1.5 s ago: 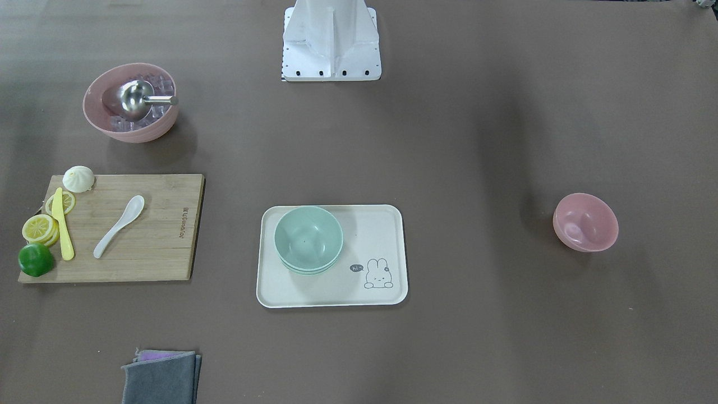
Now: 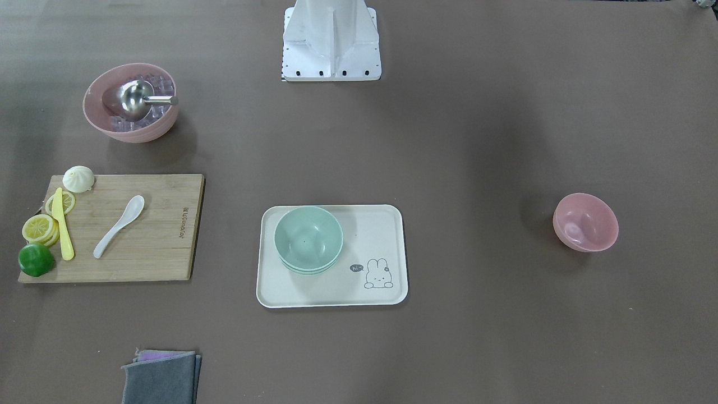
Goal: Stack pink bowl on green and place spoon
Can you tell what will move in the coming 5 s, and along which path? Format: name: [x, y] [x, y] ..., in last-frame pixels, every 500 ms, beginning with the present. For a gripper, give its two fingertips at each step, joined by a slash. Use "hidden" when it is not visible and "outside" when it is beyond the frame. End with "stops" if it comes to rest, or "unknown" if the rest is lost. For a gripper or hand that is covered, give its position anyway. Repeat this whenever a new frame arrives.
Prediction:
small pink bowl: [586, 222] [586, 222] [586, 222] [586, 222] [586, 222] [585, 222] [581, 222] [577, 221] [534, 218] [457, 213] [382, 208]
robot's left gripper: outside outside outside/[703, 194] [703, 229]/[662, 219] [655, 231]/[618, 222] [629, 229]/[604, 222] [622, 228]/[602, 222] [610, 226]/[608, 225] [589, 233]/[587, 233] [514, 222]/[513, 222] [415, 205]/[413, 205]
robot's right gripper: outside outside outside [4, 206]/outside [10, 210]/outside stops

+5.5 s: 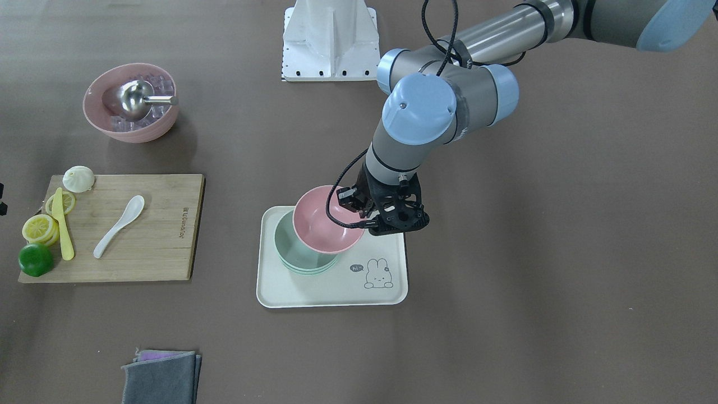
small pink bowl: [330, 219] [324, 224] [318, 228] [312, 233] [312, 231] stops
robot's left gripper: [363, 213]/[362, 213] [349, 219]/[348, 219] [349, 227]/[347, 227] [346, 226]/[344, 226] [345, 225]/[343, 225] [345, 225]/[337, 226] [388, 222]/[346, 224] [529, 224]/[484, 218] outside/[691, 202] outside outside
robot's right gripper: [6, 212]/outside [7, 213]/outside [7, 213]/outside [7, 213]/outside [7, 213]/outside [6, 214]/outside [11, 216]/outside [53, 221]/[4, 227] [89, 225]/[45, 224] [108, 233]/[69, 222] [121, 234]/[88, 221]

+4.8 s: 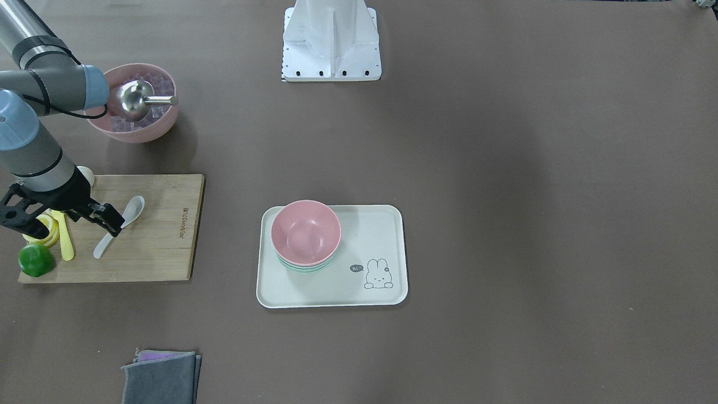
white spoon: [121, 223] [121, 223] [120, 223] [124, 224] [143, 228] [161, 232] [203, 239] [252, 247] [275, 244] [291, 240] [297, 241]
robot's right gripper: [119, 235]/[83, 221] [122, 234]/[101, 226] [126, 238]/[105, 230] [121, 236]/[112, 233] [132, 242]/[129, 241] [158, 249]/[156, 248] [196, 244]/[193, 243] [249, 260]/[245, 258] [283, 257]/[280, 255] [294, 250]/[291, 249] [301, 251]/[297, 249]

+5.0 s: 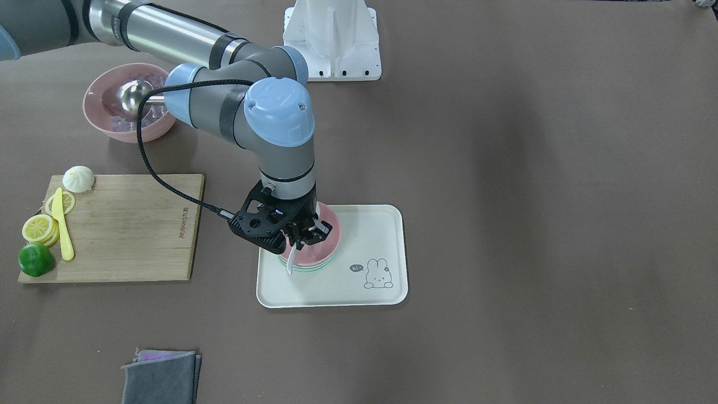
robot's right gripper: [300, 251]/[297, 249] [316, 260]/[283, 245] [278, 278]/[235, 261] [176, 299]/[127, 286] [47, 293]/outside outside outside outside outside stops

